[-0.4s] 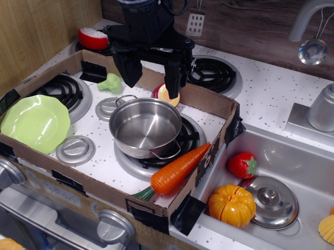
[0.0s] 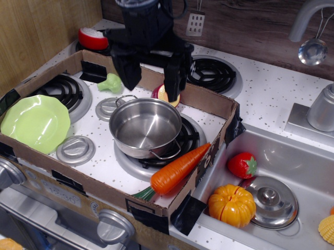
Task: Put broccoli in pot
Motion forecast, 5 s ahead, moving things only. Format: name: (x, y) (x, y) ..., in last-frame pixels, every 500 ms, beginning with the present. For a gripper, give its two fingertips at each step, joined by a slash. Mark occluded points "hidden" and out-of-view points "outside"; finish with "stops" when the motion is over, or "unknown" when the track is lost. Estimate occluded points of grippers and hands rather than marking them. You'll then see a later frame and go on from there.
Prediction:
green toy broccoli: (111, 83) (111, 83) (111, 83) (111, 83) (111, 83) (111, 83) (111, 83) (112, 84) (113, 84) (111, 86) (105, 69)
black robot gripper: (130, 89)/(172, 101) (125, 74)/(163, 84) (119, 60)/(153, 67) (113, 48)/(143, 54) (104, 51)/(134, 57) (95, 53)/(124, 60) (86, 55)/(115, 64) (93, 70)/(121, 78) (101, 84)/(128, 92) (105, 84)/(125, 92) (101, 67)/(120, 76)

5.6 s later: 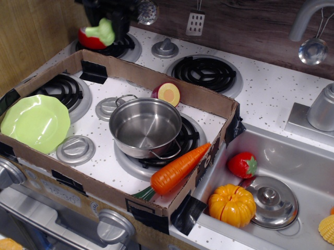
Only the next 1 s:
green toy broccoli: (102, 32) (126, 62) (149, 91)
black robot gripper: (96, 30)/(118, 42) (118, 59)/(143, 70) (140, 89)/(167, 98)

